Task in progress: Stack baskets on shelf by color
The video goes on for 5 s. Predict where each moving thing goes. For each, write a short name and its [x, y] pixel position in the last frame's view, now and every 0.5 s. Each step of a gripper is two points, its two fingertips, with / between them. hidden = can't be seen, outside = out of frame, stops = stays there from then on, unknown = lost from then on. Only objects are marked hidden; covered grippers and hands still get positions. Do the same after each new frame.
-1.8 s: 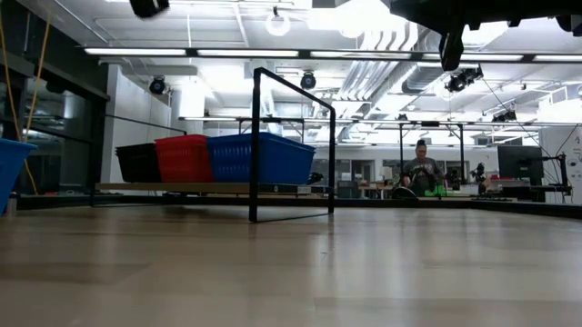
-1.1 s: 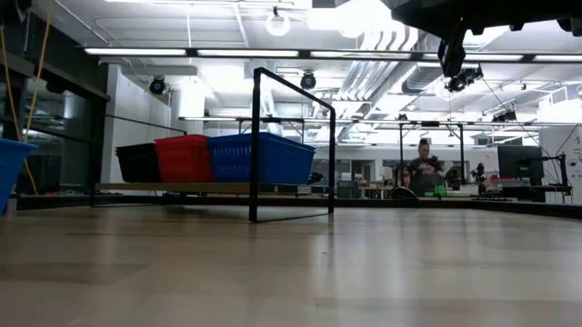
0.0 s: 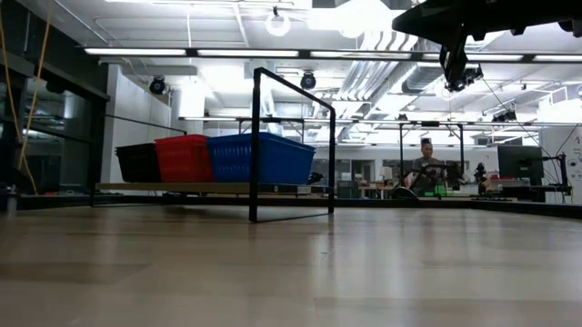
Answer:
blue plastic basket: hidden [145, 2] [232, 17] [244, 45] [257, 73] [266, 100] [264, 122] [262, 144] [261, 153] stops
robot's left gripper: outside [117, 13]/[117, 12] [200, 40]/[200, 40] [226, 92]/[226, 92] [226, 115]/[226, 115] [229, 116]/[229, 116] [223, 124]/[225, 120] [223, 122]/[231, 110] [223, 96]/[234, 77] [219, 1]/outside outside
robot's right gripper: [393, 23]/[393, 23] [393, 26]/[393, 26] [392, 31]/[392, 31] [392, 33]/[392, 33] [393, 36]/[393, 36] [393, 40]/[393, 40] [393, 42]/[393, 42] [393, 43]/[393, 43] [393, 45]/[393, 45] [391, 18]/[391, 18] outside

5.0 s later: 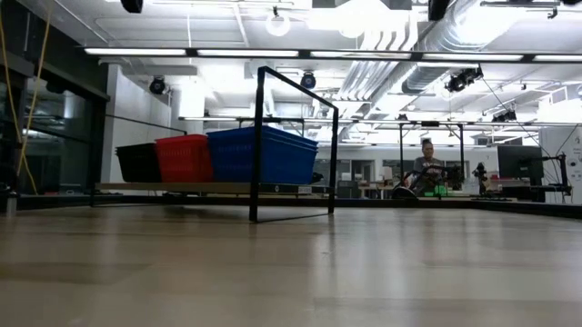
robot's left gripper: outside outside outside outside [148, 61]/[148, 61] [153, 76]/[153, 76] stops
robot's right gripper: outside outside outside outside outside outside outside [482, 3]/[482, 3] [458, 59]/[458, 59] [451, 90]/[451, 90] [450, 91]/[450, 91]

